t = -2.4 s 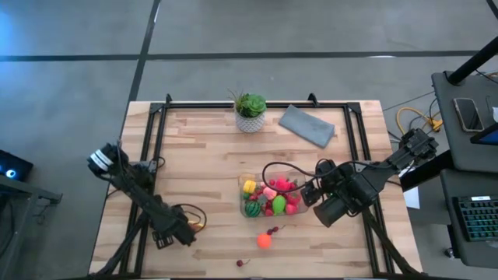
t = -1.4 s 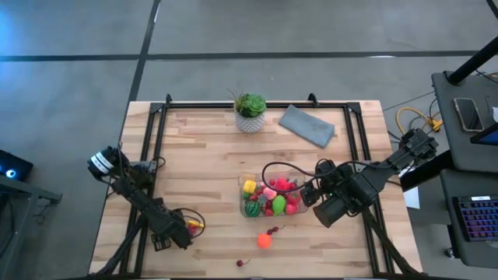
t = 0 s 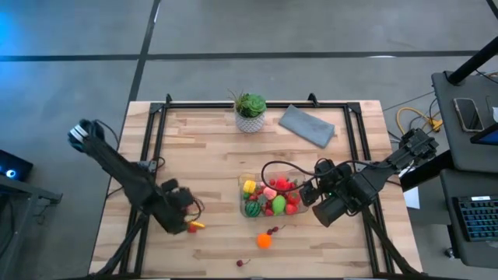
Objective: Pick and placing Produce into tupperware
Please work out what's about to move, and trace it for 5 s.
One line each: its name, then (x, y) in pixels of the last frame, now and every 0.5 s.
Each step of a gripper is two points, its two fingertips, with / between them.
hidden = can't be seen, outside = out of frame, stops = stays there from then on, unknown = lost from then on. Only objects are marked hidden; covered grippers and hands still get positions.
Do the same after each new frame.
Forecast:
red toy strawberry: (184, 211) (230, 184) hidden (258, 190) (258, 191) (256, 190) (252, 188) stops
robot's left gripper: (187, 208)/(188, 211) (233, 184)/(233, 187) (258, 190)/(260, 197) (245, 182)/(250, 193) (241, 182)/(246, 193) (227, 188)/(230, 201) (221, 190)/(225, 203) (217, 196)/(219, 210) (211, 202)/(214, 216) stops
robot's right gripper: (304, 181)/(318, 174) (305, 172)/(319, 167) (306, 173)/(320, 167) (319, 197)/(333, 189) (314, 206)/(328, 202) (314, 210)/(328, 207) (297, 209)/(309, 203) (288, 253)/(292, 239) (283, 247)/(285, 234) (278, 238)/(277, 225) (276, 235)/(274, 223)

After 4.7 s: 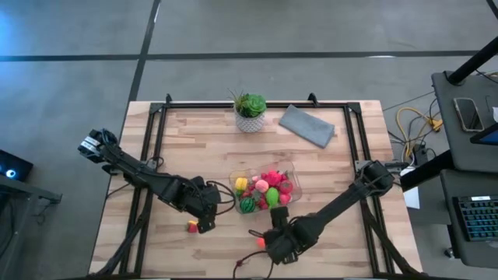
robot's right gripper: (276, 240)/(274, 227) (278, 233)/(276, 222) (275, 235)/(274, 223) (277, 235)/(275, 225) (275, 233)/(274, 224) (276, 236)/(275, 227) (276, 233)/(275, 224) (279, 229)/(281, 220) (276, 231)/(280, 222) (277, 219)/(281, 210) (281, 240)/(283, 230)

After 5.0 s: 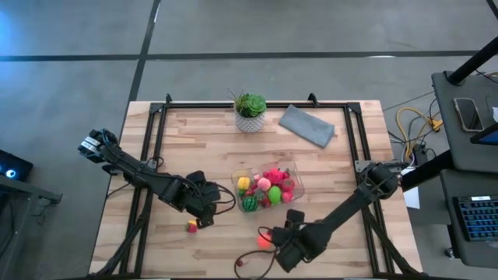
robot's right gripper: (281, 240)/(283, 230) (276, 238)/(278, 228) (275, 237)/(277, 227) (273, 237)/(275, 227) (274, 235)/(276, 225) (275, 233)/(276, 228) (273, 229)/(275, 224) (267, 189)/(272, 182) (276, 198)/(284, 186) (275, 241)/(278, 227) (273, 240)/(276, 227)

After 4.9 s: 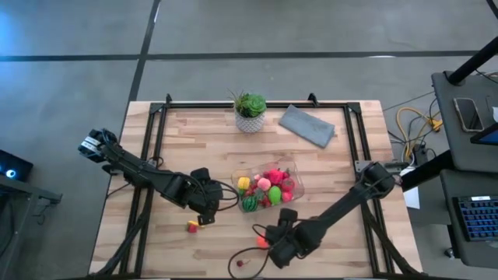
robot's left gripper: (215, 190)/(217, 205) (215, 190)/(217, 205) (215, 190)/(217, 205) (214, 190)/(217, 205) (215, 190)/(217, 205) (215, 190)/(217, 205) (215, 190)/(217, 205) (215, 190)/(218, 205) (215, 192)/(217, 206) (207, 201)/(207, 216) (194, 216)/(193, 231)
robot's right gripper: (274, 242)/(277, 229) (268, 238)/(271, 226) (264, 241)/(265, 228) (265, 240)/(266, 230) (265, 237)/(265, 231) (265, 228)/(267, 224) (273, 190)/(277, 186) (271, 196)/(280, 186) (276, 232)/(283, 218) (271, 246)/(278, 232) (270, 247)/(277, 233)

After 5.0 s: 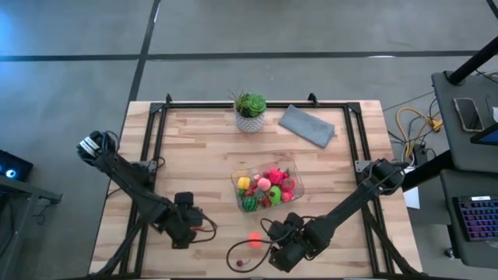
robot's left gripper: (194, 216)/(193, 231) (199, 218)/(196, 232) (202, 219)/(201, 229) (201, 219)/(201, 228) (199, 222)/(198, 227) (197, 225)/(197, 226) (201, 222)/(201, 222) (234, 193)/(234, 193) (259, 177)/(259, 179) (229, 174)/(229, 187) (191, 196)/(191, 209)
robot's right gripper: (270, 247)/(277, 233) (270, 246)/(276, 233) (271, 244)/(278, 231) (271, 244)/(278, 231) (271, 244)/(278, 231) (272, 244)/(278, 231) (266, 230)/(275, 219) (270, 216)/(281, 207) (278, 212)/(288, 203) (282, 207)/(292, 198) (284, 213)/(294, 202)

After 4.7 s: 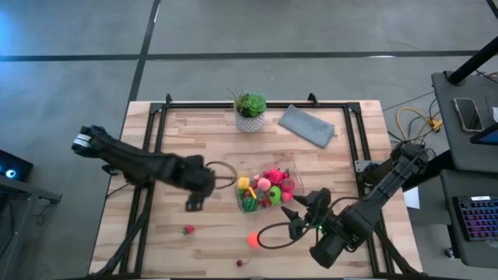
robot's left gripper: (205, 180)/(205, 194) (186, 203)/(186, 216) (179, 218)/(179, 232) (176, 219)/(175, 233) (177, 217)/(176, 231) stops
robot's right gripper: (282, 205)/(293, 196) (285, 223)/(294, 212) (263, 241)/(273, 233) (257, 240)/(270, 235) (249, 240)/(262, 235) (251, 239)/(264, 234) (254, 239)/(266, 234) (250, 226)/(264, 221) (250, 215)/(263, 209) (248, 237)/(264, 230) (247, 231)/(263, 224)

